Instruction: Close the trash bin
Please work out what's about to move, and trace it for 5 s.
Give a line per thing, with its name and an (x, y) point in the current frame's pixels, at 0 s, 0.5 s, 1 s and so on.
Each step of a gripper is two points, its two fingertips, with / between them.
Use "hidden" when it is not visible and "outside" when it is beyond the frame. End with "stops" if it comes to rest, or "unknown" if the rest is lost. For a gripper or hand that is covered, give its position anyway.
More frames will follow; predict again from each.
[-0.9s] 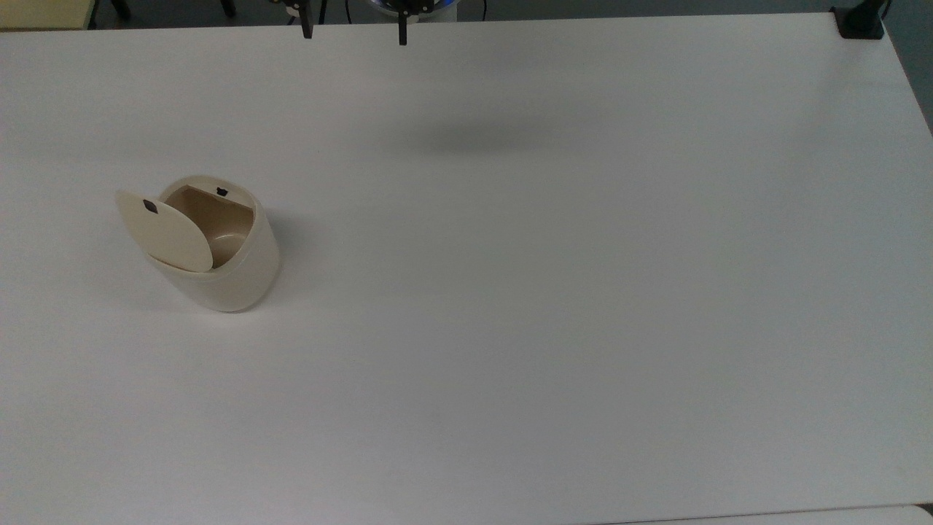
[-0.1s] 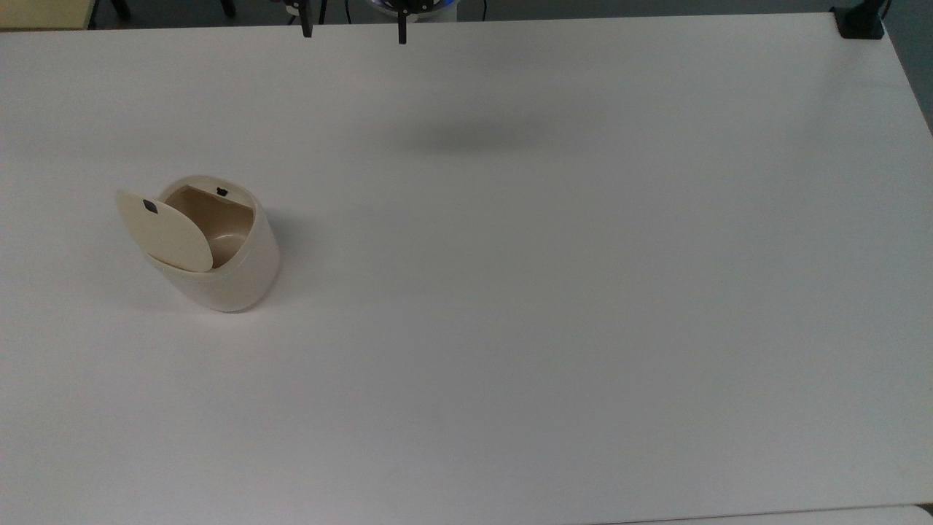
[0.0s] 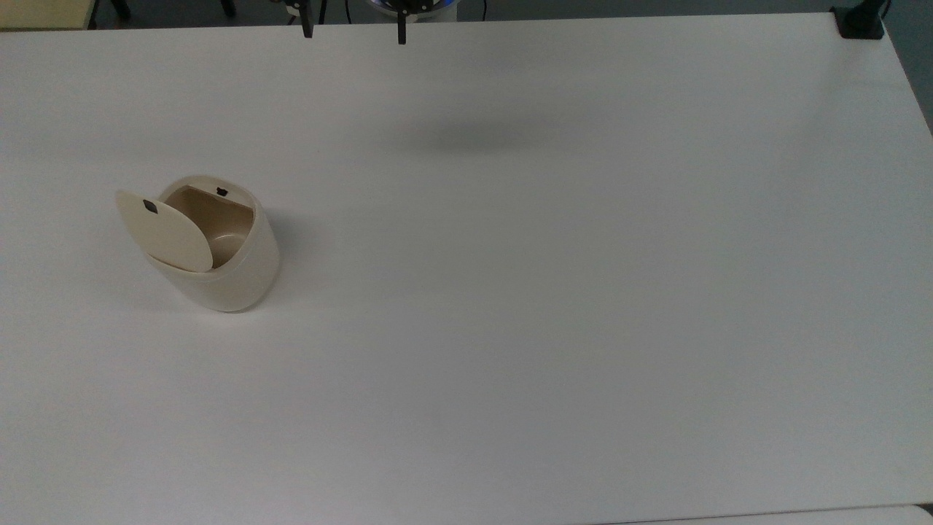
beige trash bin lid: (166, 232) (166, 232) (166, 232) (166, 232) (166, 232) (167, 231) (179, 223) (194, 222) stops
gripper: (314, 34)/(398, 39) (339, 45)/(375, 46) (351, 49)/(352, 49) (225, 113)/(226, 114) (101, 173)/(102, 174) (102, 207)/(102, 208) (145, 198)/(145, 198) (200, 197)/(201, 197) (216, 207)/(217, 207) (224, 200)/(224, 200) (322, 108)/(323, 108)

